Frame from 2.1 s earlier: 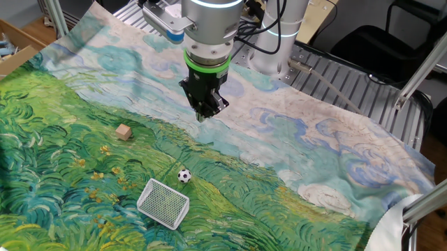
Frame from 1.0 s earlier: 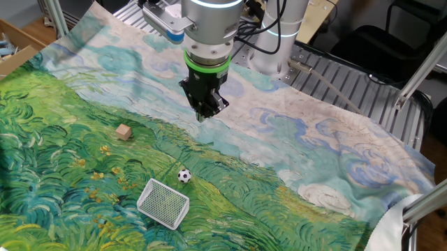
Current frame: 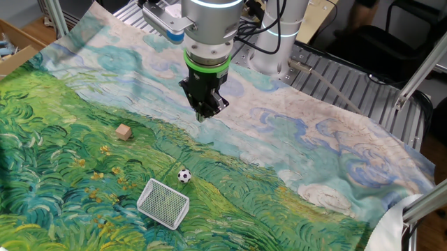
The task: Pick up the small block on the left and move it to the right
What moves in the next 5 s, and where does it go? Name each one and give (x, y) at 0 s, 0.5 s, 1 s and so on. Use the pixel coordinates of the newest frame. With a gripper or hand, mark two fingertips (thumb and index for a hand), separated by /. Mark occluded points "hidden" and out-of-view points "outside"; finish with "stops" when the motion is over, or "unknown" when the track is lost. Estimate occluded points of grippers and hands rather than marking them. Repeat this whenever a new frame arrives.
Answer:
gripper: (202, 118)/(202, 118) (202, 118)/(202, 118) (202, 118)/(202, 118) (201, 117)/(201, 117) (187, 113)/(187, 113) (178, 113)/(178, 113) (167, 111)/(167, 111) (163, 111)/(163, 111) stops

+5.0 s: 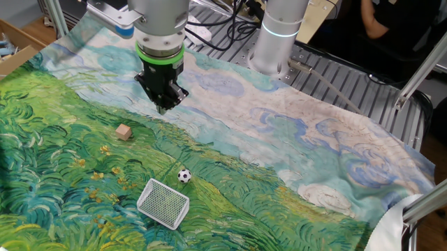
human hand: outside outside outside outside outside outside outside outside (354, 10)/(348, 17) (350, 42)/(348, 48) (349, 45)/(347, 52)
gripper: (163, 111)/(163, 111) (163, 111)/(163, 111) (163, 111)/(163, 111) (163, 111)/(163, 111) (163, 111)/(163, 111) (163, 110)/(163, 110) (163, 111)/(162, 109) (163, 109)/(159, 106) (151, 103)/(151, 102) (140, 102)/(140, 102) (132, 98)/(132, 98)

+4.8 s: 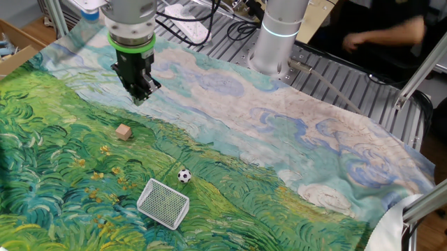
gripper: (138, 101)/(138, 101) (127, 98)/(127, 98) (118, 97)/(118, 97) (118, 100)/(118, 100) (118, 104)/(118, 104) (119, 111)/(119, 111) (121, 116)/(121, 116) (122, 118)/(122, 118) (123, 121)/(123, 121) (124, 124)/(124, 124) (126, 125)/(126, 125)

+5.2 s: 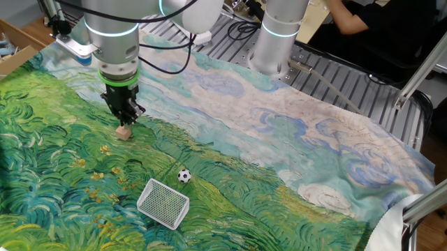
small wooden block: (124, 132) (124, 132) (124, 132) (124, 132) (124, 132) (124, 132) (124, 132) (122, 131) (122, 131) (119, 125) (118, 121)
gripper: (128, 126)/(127, 125) (131, 128)/(123, 123) (137, 131)/(116, 120) (137, 132)/(115, 120) (137, 132)/(114, 121) (134, 133)/(117, 124) (134, 133)/(117, 125) (130, 131)/(121, 127) (129, 131)/(121, 127) (127, 125)/(119, 121) (125, 118)/(117, 114)

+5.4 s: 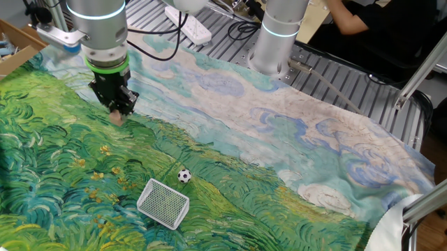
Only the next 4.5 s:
small wooden block: (117, 117) (117, 115) (122, 114) (131, 118) (139, 126) (148, 133) stops
gripper: (125, 117)/(116, 113) (124, 115)/(116, 111) (128, 115)/(120, 110) (145, 117)/(137, 113) (151, 128)/(144, 123) (155, 133)/(148, 129) stops

